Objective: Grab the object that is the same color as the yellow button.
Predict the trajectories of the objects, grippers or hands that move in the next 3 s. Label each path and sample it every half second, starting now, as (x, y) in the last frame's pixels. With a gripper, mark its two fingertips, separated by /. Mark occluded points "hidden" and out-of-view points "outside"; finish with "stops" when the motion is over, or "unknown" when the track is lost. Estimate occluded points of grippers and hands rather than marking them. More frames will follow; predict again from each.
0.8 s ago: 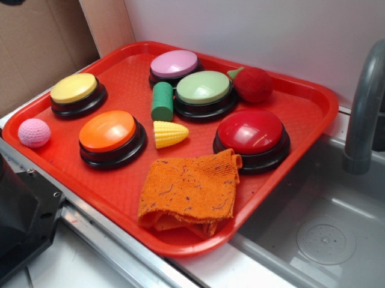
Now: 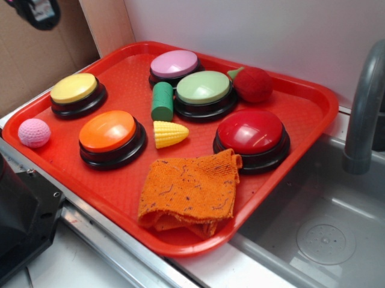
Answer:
yellow toy corn: (170, 134) (170, 134) (170, 134) (167, 135) (163, 138) (161, 144) (156, 147)
robot's right gripper: (31, 8)/(54, 23) (87, 44)/(101, 65) (139, 79)/(151, 106) (170, 106)/(178, 137) (179, 120)/(188, 152) (172, 134)/(181, 164) (163, 139)/(171, 160)

